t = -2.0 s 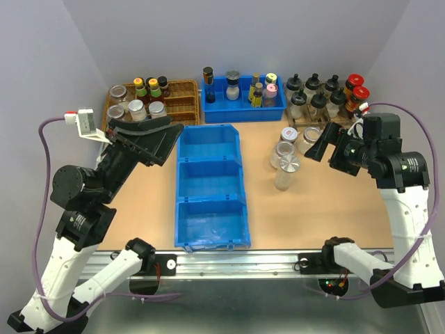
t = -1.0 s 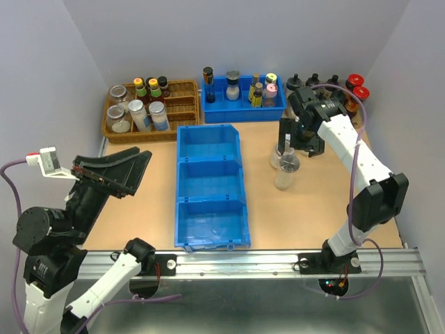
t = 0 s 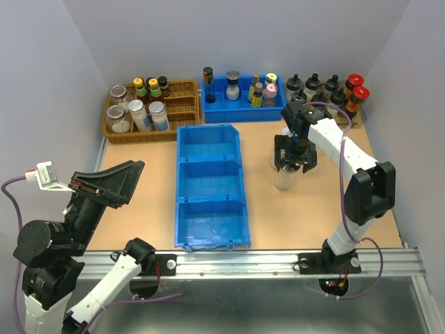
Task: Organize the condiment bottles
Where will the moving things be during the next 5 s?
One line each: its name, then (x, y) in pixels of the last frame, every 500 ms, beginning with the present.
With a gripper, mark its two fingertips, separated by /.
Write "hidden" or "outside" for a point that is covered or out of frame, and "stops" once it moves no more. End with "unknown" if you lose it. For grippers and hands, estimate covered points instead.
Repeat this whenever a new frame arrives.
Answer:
tall silver-lidded glass jar: (286, 173) (289, 173) (261, 173) (236, 216) (209, 209) (198, 217) (196, 221) stops
left gripper: (133, 161)/(144, 164) (132, 164)/(142, 166) (133, 164)/(143, 166) (135, 161)/(145, 163) (132, 163)/(142, 163) (128, 160)/(134, 162) (124, 161)/(129, 163) (122, 163)/(128, 164) (143, 162)/(154, 163) (156, 164)/(171, 165) (157, 165)/(173, 165)
right gripper: (278, 170)/(305, 171) (281, 168)/(302, 170) (264, 170)/(282, 173) (236, 211)/(255, 207) (202, 210)/(221, 207) (185, 224)/(207, 220) (179, 228)/(207, 222) (182, 220)/(211, 216) (233, 178)/(253, 179) (268, 145)/(292, 153) (275, 142)/(302, 150)

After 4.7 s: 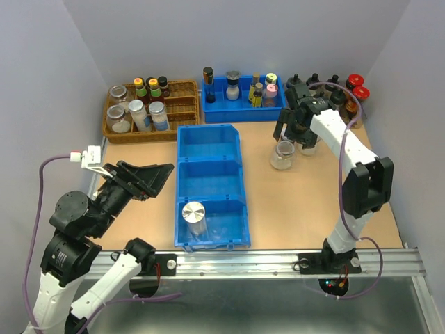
round glass jar: (283, 155) (283, 155) (283, 156) (286, 154) (254, 161) (215, 174) (204, 184) (201, 184) stops
left gripper: (159, 166)/(174, 166) (157, 164)/(172, 164) (155, 164)/(170, 164) (154, 164)/(169, 164) (151, 163)/(166, 163) (145, 164)/(158, 164) (140, 166)/(152, 166) (139, 167)/(151, 167) (140, 167)/(153, 166) (148, 161)/(161, 160) (149, 161)/(162, 160)
right gripper: (275, 139)/(304, 148) (275, 143)/(302, 151) (276, 146)/(298, 153) (280, 147)/(300, 152) (249, 155)/(268, 156) (208, 169)/(227, 167) (191, 182)/(213, 179) (189, 180)/(213, 177) (211, 162)/(235, 162) (296, 120)/(321, 132) (302, 127)/(326, 139)

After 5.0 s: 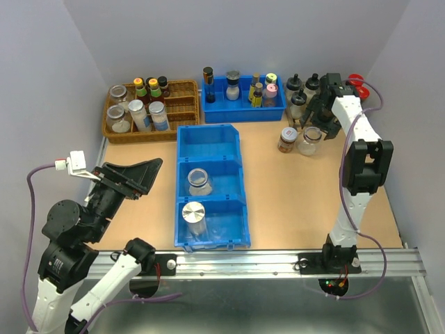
round glass jar: (309, 141) (310, 142) (314, 142) (271, 147) (242, 161) (227, 176) (227, 181) stops
right gripper: (302, 127)/(326, 139) (303, 129)/(325, 140) (308, 130)/(327, 140) (268, 139)/(286, 144) (236, 155)/(256, 156) (218, 170)/(238, 169) (214, 177)/(237, 174) (220, 169)/(248, 168) (261, 132)/(287, 139) (277, 128)/(303, 137) (279, 132)/(302, 140)

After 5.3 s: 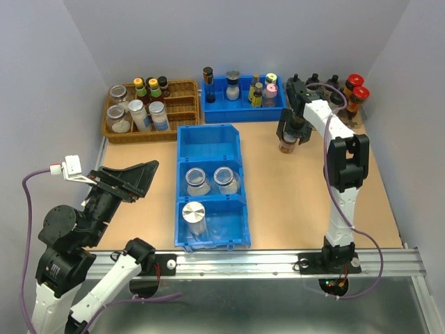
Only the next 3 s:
small white-lidded brown jar: (289, 141) (290, 142) (241, 131) (220, 142) (217, 146) stops
right gripper: (279, 137)/(300, 144) (281, 140)/(298, 147) (236, 133)/(251, 133) (214, 146)/(230, 144) (209, 152)/(226, 150) (206, 147)/(228, 145) (229, 135)/(250, 134)

